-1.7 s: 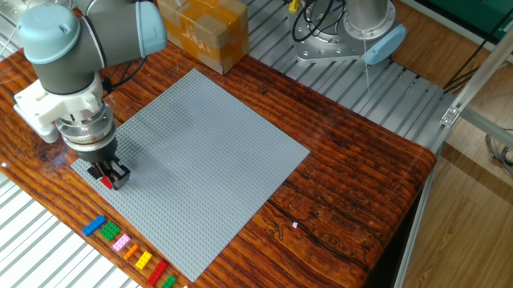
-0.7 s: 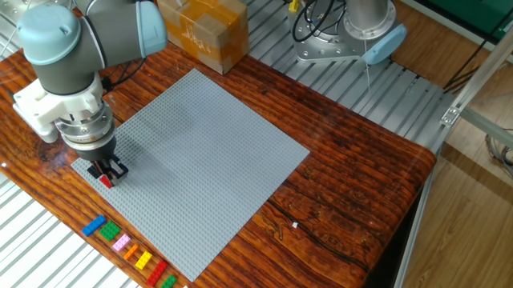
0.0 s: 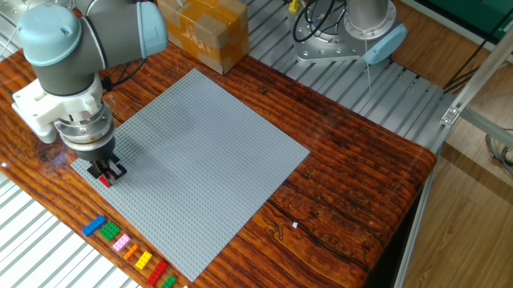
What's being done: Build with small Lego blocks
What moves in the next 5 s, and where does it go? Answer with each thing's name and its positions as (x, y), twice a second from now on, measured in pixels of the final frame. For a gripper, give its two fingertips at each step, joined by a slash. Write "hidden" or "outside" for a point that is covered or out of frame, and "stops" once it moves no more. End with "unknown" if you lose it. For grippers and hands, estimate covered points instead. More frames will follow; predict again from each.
gripper: (113, 183)/(103, 173) (111, 180)/(105, 174) (108, 175)/(107, 174) (108, 177)/(108, 177) (109, 178)/(109, 177) (111, 179)/(110, 179) (110, 179)/(109, 179) (108, 180)/(108, 180) (109, 184)/(109, 184) (111, 183)/(111, 182) (116, 179)/(116, 178)

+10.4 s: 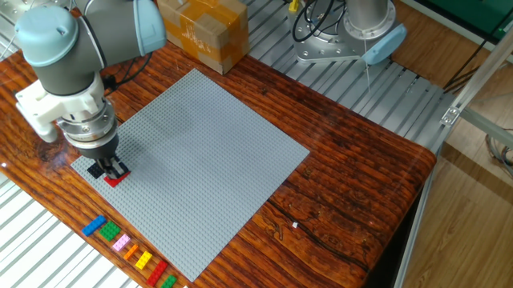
gripper: (117, 177)/(117, 177) (117, 179)/(117, 178) (111, 181)/(111, 181) (106, 182)/(105, 182) (116, 176)/(114, 174) (121, 174)/(116, 169) (122, 172)/(117, 167) (122, 170)/(118, 166) (118, 174)/(116, 171) (115, 179)/(114, 179) (114, 178)/(114, 177)

